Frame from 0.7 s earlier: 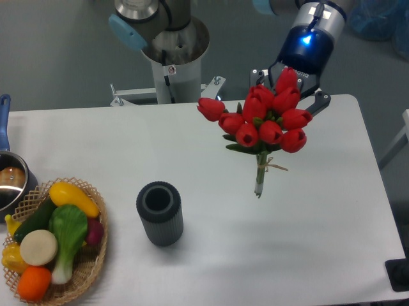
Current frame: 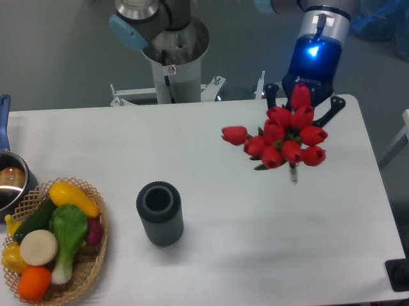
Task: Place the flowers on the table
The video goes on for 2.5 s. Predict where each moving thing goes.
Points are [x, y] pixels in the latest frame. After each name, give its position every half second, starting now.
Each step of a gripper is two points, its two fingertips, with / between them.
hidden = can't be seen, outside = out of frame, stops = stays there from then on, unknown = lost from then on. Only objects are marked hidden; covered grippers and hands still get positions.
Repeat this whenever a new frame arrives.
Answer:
red tulip bouquet: [283, 138] [292, 157] [263, 196] [257, 210] [253, 220] [251, 222]
gripper: [298, 149]/[281, 145] [313, 153]/[297, 150] [278, 196]/[266, 190] [269, 211]/[258, 204] [260, 218]/[250, 210] [276, 226]/[247, 205]

